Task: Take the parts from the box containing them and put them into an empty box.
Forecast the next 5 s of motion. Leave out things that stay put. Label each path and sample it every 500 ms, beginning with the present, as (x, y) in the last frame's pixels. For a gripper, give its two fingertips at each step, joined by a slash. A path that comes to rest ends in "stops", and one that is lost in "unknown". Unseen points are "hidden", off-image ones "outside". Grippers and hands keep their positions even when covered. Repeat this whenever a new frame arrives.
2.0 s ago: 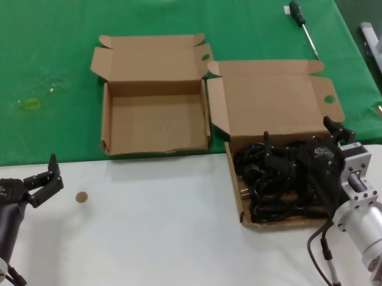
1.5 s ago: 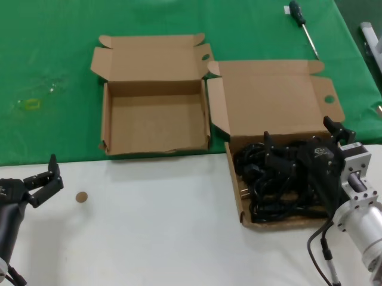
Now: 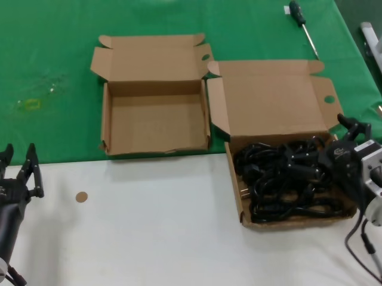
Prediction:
bundled black power cord: (284, 174) (284, 174) (284, 174) (284, 174) (284, 174) (284, 173) (286, 161) (288, 155) (267, 126) (232, 95) (176, 86)
robot's left gripper: (11, 150)/(34, 148) (18, 148)/(28, 148) stops
robot's right gripper: (287, 146)/(339, 119) (291, 159)/(328, 109) (303, 182)/(304, 122) (308, 192)/(292, 138) (306, 183)/(289, 137) (299, 184)/(284, 150) (291, 171)/(284, 154) (292, 162)/(289, 153) (279, 130)/(278, 121) (229, 102)/(227, 93) (173, 92)/(172, 83)

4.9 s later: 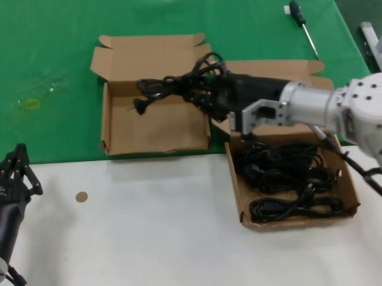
bundled black power cord: (179, 84) (164, 92) (165, 95) (164, 97) (167, 99) (163, 100) stops
robot's left gripper: (20, 148)/(25, 148) (20, 148)/(25, 148) (20, 148)/(25, 148) (20, 148)/(25, 148) (20, 148)/(25, 148) (20, 148)/(25, 148) (20, 148)/(25, 148) (20, 148)/(25, 148) (20, 148)/(26, 148) (14, 149)/(31, 148) (1, 153)/(42, 150)
robot's right gripper: (181, 92)/(179, 82) (163, 99)/(162, 90) (168, 105)/(166, 97) (162, 104)/(160, 97) (166, 107)/(164, 99) (167, 108)/(163, 97) (173, 107)/(166, 84) (191, 106)/(183, 65) (195, 110)/(187, 60) (199, 118)/(204, 64) (207, 125)/(230, 73)

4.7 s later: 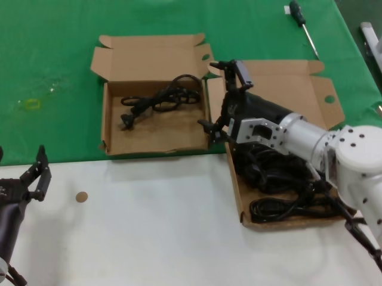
robot's left gripper: (10, 150)/(35, 148) outside/(47, 152) outside/(52, 154) stops
robot's right gripper: (202, 121)/(214, 67) (212, 127)/(241, 77) (230, 131)/(273, 92) (254, 134)/(307, 110) (270, 136)/(327, 121) stops

